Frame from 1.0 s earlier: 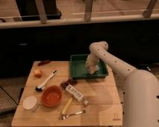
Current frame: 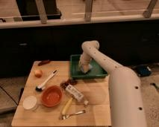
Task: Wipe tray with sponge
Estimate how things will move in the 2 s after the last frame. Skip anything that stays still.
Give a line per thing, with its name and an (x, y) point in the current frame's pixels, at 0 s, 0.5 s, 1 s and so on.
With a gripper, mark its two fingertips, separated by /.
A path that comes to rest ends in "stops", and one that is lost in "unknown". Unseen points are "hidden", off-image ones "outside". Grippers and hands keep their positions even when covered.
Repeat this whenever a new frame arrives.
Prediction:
light blue sponge: (86, 69) (90, 75) (95, 71) (89, 66) (90, 71)
green tray: (89, 67) (89, 71) stops
robot's right gripper: (82, 71)/(81, 70) (88, 77)/(87, 76) (90, 71)/(89, 70) (84, 69)/(83, 68) (85, 75)/(84, 73)

